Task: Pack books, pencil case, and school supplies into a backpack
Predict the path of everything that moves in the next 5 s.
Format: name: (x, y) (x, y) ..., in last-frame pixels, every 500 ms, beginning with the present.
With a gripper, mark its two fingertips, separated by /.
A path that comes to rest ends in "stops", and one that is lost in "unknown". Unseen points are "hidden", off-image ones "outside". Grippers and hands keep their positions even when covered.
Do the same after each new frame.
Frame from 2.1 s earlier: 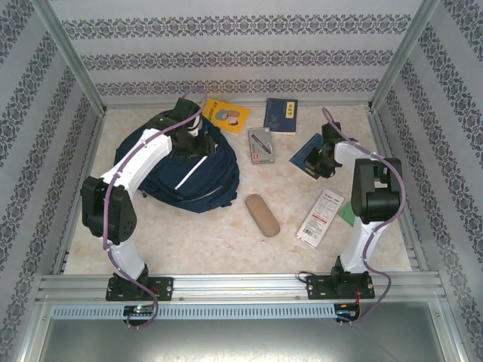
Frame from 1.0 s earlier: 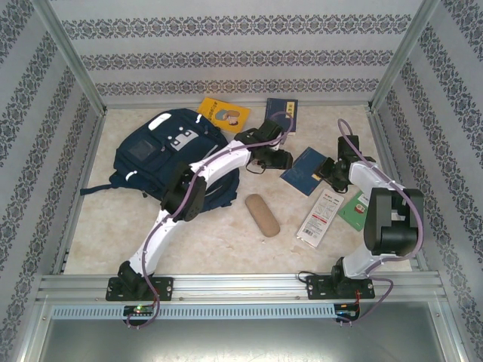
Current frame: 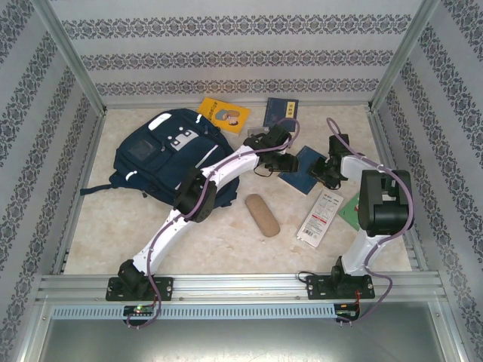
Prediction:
blue book with yellow label: (303, 170) (300, 173) (300, 167) (296, 157) (292, 140) (289, 141) (281, 149) (271, 156) (263, 158) (251, 159) (228, 156)
robot's left gripper: (288, 169)/(298, 169) (287, 174)/(296, 173) (296, 170)/(300, 168) (293, 159)/(294, 158) (291, 146)/(292, 145) (283, 150)/(287, 147) (236, 150)/(246, 150) (210, 160)/(225, 166) (213, 172)/(213, 172) (209, 146)/(210, 147) (208, 136)/(208, 136)
robot's right gripper: (310, 174)/(319, 181) (307, 172)/(316, 178) (305, 170)/(313, 176) (305, 157)/(315, 170) (303, 137)/(305, 150) (300, 141)/(300, 142) (288, 148)/(288, 149) (280, 152)/(280, 153) (274, 154)/(275, 155) (262, 154)/(262, 155) (231, 149)/(232, 150)

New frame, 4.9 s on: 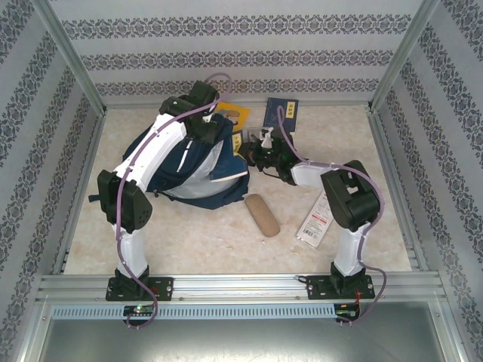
navy backpack: (186, 161) (186, 161) (187, 161) (186, 161) (183, 163) (179, 164) (176, 165) (171, 164) stops
robot's left gripper: (208, 136)/(209, 136) (209, 137)/(210, 137) (208, 136)/(209, 136) (205, 137)/(205, 137) (204, 141)/(204, 141) (202, 139)/(203, 139) (196, 148)/(197, 148) (197, 159)/(201, 159) (196, 162)/(211, 159) (192, 156)/(216, 149) (188, 154)/(212, 145)
robot's right gripper: (236, 151)/(236, 152) (212, 148)/(212, 149) (192, 142)/(196, 149) (204, 148)/(210, 156) (205, 157)/(205, 157) (190, 152)/(195, 158) (211, 158)/(219, 166) (259, 154)/(264, 158) (281, 143)/(281, 143) (280, 125)/(280, 125) (285, 124)/(285, 124)

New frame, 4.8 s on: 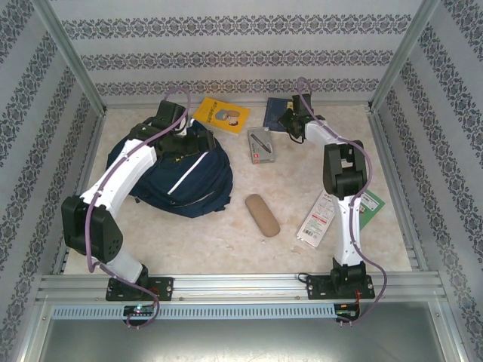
dark navy book with yellow label: (281, 116) (286, 124) (297, 163) (303, 178) (306, 177) (303, 178) (289, 185) stops
grey stationery box: (261, 146) (259, 150) (255, 162) stops
robot's left gripper: (189, 153)/(213, 145) (187, 158)/(211, 149) (193, 161)/(216, 152) (210, 166)/(230, 159) (242, 162)/(260, 159) (240, 161)/(258, 158) (240, 164)/(257, 161) (259, 179)/(273, 176) (270, 180)/(283, 179) (270, 186)/(283, 186) (273, 187)/(284, 185)
robot's right gripper: (284, 123)/(284, 123) (286, 137)/(286, 137) (290, 176)/(290, 176) (300, 183)/(306, 187) (317, 172)/(320, 175) (294, 166)/(297, 168) (270, 180)/(273, 182) (294, 178)/(300, 182) (296, 188)/(304, 192) stops

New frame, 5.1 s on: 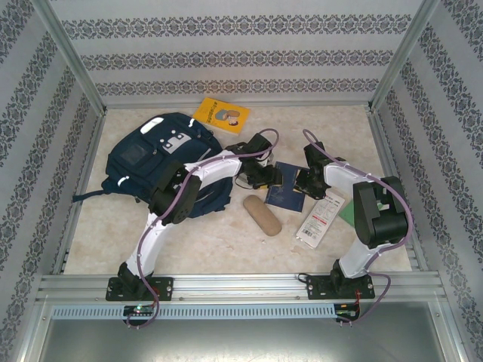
dark navy book with yellow label: (287, 187) (291, 182) (289, 170) (287, 158) (285, 146) (283, 144) (279, 147) (266, 154) (261, 157) (260, 158) (238, 156)
robot's left gripper: (274, 187)/(284, 185) (288, 184)/(294, 181) (287, 173)/(288, 172) (281, 154)/(282, 153) (281, 148)/(282, 147) (280, 148)/(281, 146) (269, 154)/(275, 148) (215, 153)/(227, 152) (199, 165)/(211, 168) (203, 172)/(211, 175) (206, 164)/(206, 165)
robot's right gripper: (298, 190)/(305, 193) (297, 188)/(304, 192) (297, 167)/(308, 177) (292, 147)/(297, 159) (288, 141)/(291, 154) (287, 143)/(290, 154) (290, 146)/(290, 147) (277, 151)/(277, 152) (271, 153)/(272, 154) (269, 155)/(270, 156) (263, 155)/(263, 156)

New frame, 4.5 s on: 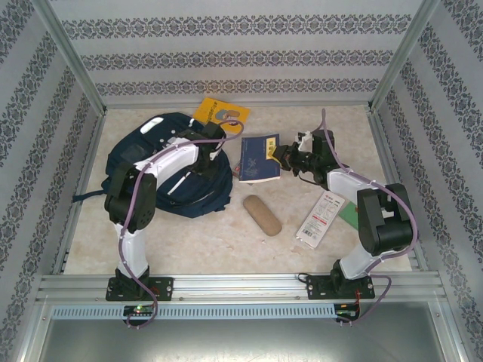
navy backpack: (170, 164) (173, 164) (177, 164) (180, 164) (179, 164) (177, 165) (174, 166) (170, 167) (166, 168) stops
dark navy book with yellow label: (260, 158) (238, 156) (216, 153) (198, 151) hidden hidden hidden hidden hidden hidden hidden
yellow picture book: (222, 116) (222, 116) (222, 116) (222, 116) (222, 116) (222, 116) (222, 116) (222, 117) (223, 117) (223, 121) (224, 129)
robot's left gripper: (203, 172)/(211, 175) (206, 165)/(207, 165) (199, 141)/(199, 141) (197, 138)/(197, 138) (195, 138)/(196, 137) (193, 139)/(193, 138) (185, 152)/(188, 151) (190, 136)/(212, 132) (221, 122)/(241, 114) (234, 126)/(249, 115) (239, 121)/(252, 108)
robot's right gripper: (269, 155)/(270, 156) (263, 155)/(263, 156) (233, 159)/(233, 160) (202, 144)/(203, 145) (183, 145)/(187, 152) (198, 143)/(206, 153) (233, 151)/(244, 159) (272, 142)/(293, 154) (291, 139)/(313, 152) (292, 142)/(314, 155) (292, 144)/(314, 157)

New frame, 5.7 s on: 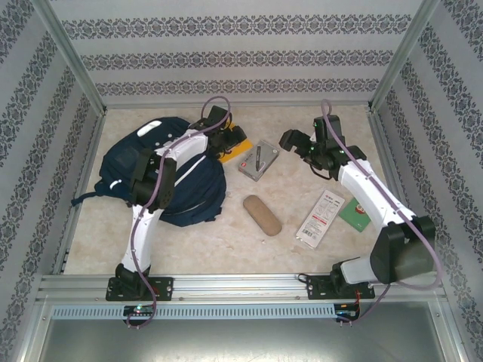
navy backpack: (162, 170) (154, 177) stops
yellow picture book: (226, 140) (223, 151) (225, 154) (236, 162) (244, 168) (244, 168) (244, 168) (246, 168) (252, 169) stops
grey stationery box: (259, 161) (262, 164) (263, 165) (271, 168) (276, 170) (276, 170) (282, 171) (297, 171) stops
robot's left gripper: (228, 152)/(245, 140) (221, 164)/(242, 155) (230, 143)/(248, 133) (249, 158)/(267, 148) (248, 165)/(268, 154) (220, 159)/(238, 146) (221, 164)/(240, 152) (231, 170)/(248, 159) (235, 175)/(247, 170) (238, 175)/(241, 174) (233, 173)/(235, 172)
robot's right gripper: (284, 142)/(306, 155) (272, 137)/(296, 147) (276, 138)/(299, 148) (273, 140)/(297, 149) (271, 141)/(293, 150) (259, 160)/(260, 161) (265, 166)/(268, 168) (271, 168)/(280, 172) (264, 171)/(274, 175) (264, 173)/(273, 177) (258, 167)/(264, 171)

